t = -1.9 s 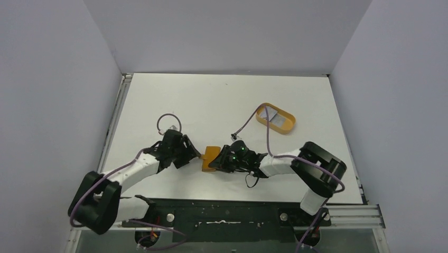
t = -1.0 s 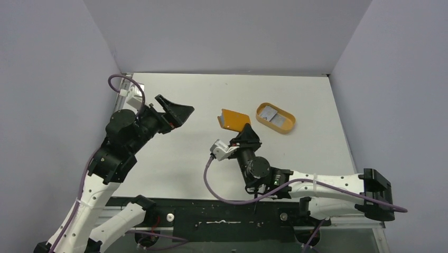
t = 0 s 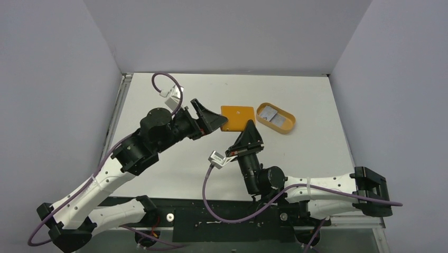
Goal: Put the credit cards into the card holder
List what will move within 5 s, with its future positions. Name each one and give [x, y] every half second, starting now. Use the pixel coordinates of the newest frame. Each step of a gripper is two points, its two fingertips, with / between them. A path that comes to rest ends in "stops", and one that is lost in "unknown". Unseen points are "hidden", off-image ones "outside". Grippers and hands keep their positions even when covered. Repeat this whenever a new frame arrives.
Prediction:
orange card holder: [237, 118] [237, 119] [228, 116] [197, 115] [213, 147] [217, 150] [222, 148] [227, 124] [227, 118] [228, 114] [218, 115]
robot's left gripper: [214, 124]/[227, 118] [226, 120]/[231, 117] [222, 115]/[223, 115] [190, 116]/[191, 116] [206, 149]/[206, 150] [215, 149]/[214, 151] [215, 143]/[214, 152] [206, 123]/[211, 133] [223, 117]/[227, 118] [226, 112]/[226, 112] [214, 112]/[213, 112]
robot's right gripper: [248, 122]/[249, 121] [247, 122]/[248, 121] [239, 136]/[245, 126] [241, 122]/[262, 104] [237, 142]/[240, 130] [233, 154]/[232, 144] [228, 156]/[228, 155] [232, 131]/[233, 130] [230, 125]/[231, 125] [232, 122]/[234, 121] [248, 118]/[254, 115]

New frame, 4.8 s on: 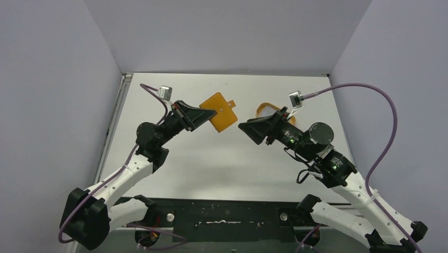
orange card holder: [218, 112] [216, 122] [217, 128] [219, 135] [217, 139] [215, 141] stops
robot's left gripper: [216, 111]/[216, 111] [213, 121]/[212, 121] [215, 127]/[214, 127] [217, 133]/[216, 134] [214, 136]/[214, 137] stops
robot's right gripper: [241, 124]/[247, 120] [237, 116]/[241, 114] [234, 117]/[239, 114] [230, 130]/[237, 125] [247, 140]/[254, 136] [238, 136]/[244, 130] [229, 140]/[234, 135] [234, 139]/[236, 138] [235, 140]/[238, 138] [237, 140]/[239, 139] [239, 139]/[239, 139]

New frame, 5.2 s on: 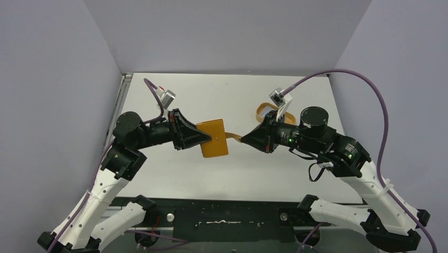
robot's right gripper: [242, 139]/[242, 139] [234, 140]/[234, 140] [226, 141]/[226, 141] [221, 142]/[221, 142] [219, 139]/[219, 139] [216, 139]/[216, 139] [215, 140]/[215, 140] [214, 140]/[214, 140] [213, 140]/[213, 140] stops

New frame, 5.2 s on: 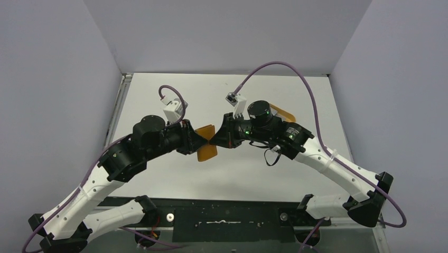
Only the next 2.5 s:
orange card holder: [206, 143] [205, 145] [210, 150] [220, 152] [227, 153] [225, 154]
robot's left gripper: [207, 140]/[209, 141] [206, 141]/[207, 142] [206, 145]/[207, 146] [218, 149]/[219, 149] [223, 149]/[229, 147] [196, 143]/[214, 140]
robot's right gripper: [210, 142]/[210, 142] [208, 144]/[210, 143] [218, 149]/[233, 139] [246, 153]/[265, 146] [251, 153]/[271, 148] [259, 147]/[281, 145]

